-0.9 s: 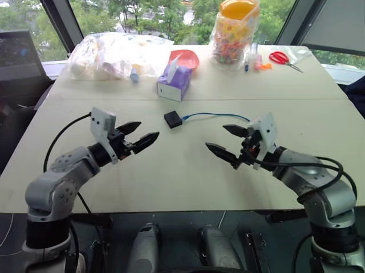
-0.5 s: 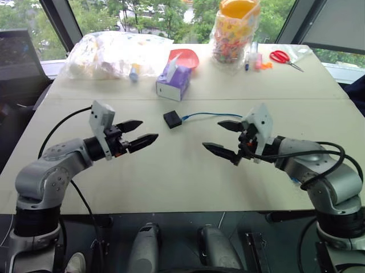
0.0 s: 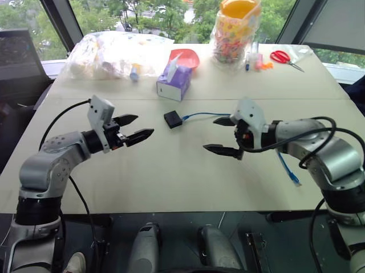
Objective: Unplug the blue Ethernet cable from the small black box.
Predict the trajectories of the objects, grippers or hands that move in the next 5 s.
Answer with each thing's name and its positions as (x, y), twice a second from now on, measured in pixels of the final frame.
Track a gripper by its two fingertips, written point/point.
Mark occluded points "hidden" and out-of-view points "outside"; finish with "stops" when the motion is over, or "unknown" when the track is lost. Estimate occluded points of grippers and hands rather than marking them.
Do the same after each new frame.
small black box: (173, 119) (172, 119) (170, 119) (167, 119) (163, 120) (163, 121) (163, 121) (162, 121) (162, 121) (159, 116) (155, 101)
blue Ethernet cable: (252, 124) (252, 124) (250, 123) (247, 122) (243, 123) (242, 123) (242, 123) (242, 123) (242, 123) (240, 123) (238, 119)
left gripper: (139, 116)/(155, 130) (137, 119)/(154, 132) (129, 122)/(148, 134) (118, 122)/(141, 134) (111, 127)/(135, 139) (112, 123)/(136, 135) (129, 117)/(150, 129) (137, 115)/(157, 127) (133, 119)/(154, 130) (128, 121)/(149, 132) (133, 109)/(153, 119)
right gripper: (213, 122)/(202, 146) (196, 105)/(192, 127) (181, 109)/(182, 128) (175, 114)/(177, 131) (168, 118)/(171, 133) (168, 120)/(169, 128) (168, 114)/(166, 123) (174, 113)/(174, 123) (172, 116)/(173, 126) (167, 121)/(168, 124) (168, 107)/(169, 110)

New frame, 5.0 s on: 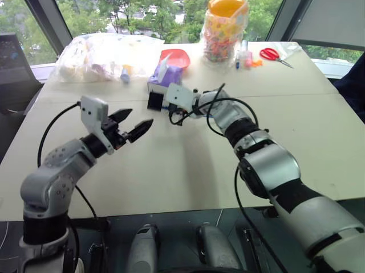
small black box: (155, 101) (173, 102) (168, 109) (165, 111) (162, 111) (161, 112) (160, 113) (159, 112) (160, 112) (163, 115) (160, 115)
blue Ethernet cable: (238, 119) (255, 124) (250, 130) (247, 133) (245, 134) (242, 135) (240, 137) (238, 138) (239, 140) (241, 143) (274, 146)
left gripper: (133, 109)/(153, 119) (151, 101)/(164, 112) (158, 103)/(169, 118) (162, 109)/(168, 117) (162, 110)/(166, 116) (160, 111)/(165, 117) (160, 112)/(164, 118) (159, 111)/(164, 118) (160, 111)/(165, 118) (163, 114)/(168, 121) (160, 115)/(165, 121)
right gripper: (168, 107)/(169, 110) (190, 104)/(189, 107) (187, 109)/(186, 113) (185, 110)/(184, 114) (188, 111)/(183, 138) (182, 112)/(176, 137) (179, 113)/(176, 129) (176, 113)/(172, 124) (175, 114)/(172, 121) (178, 118)/(176, 123) (211, 122)/(209, 126)

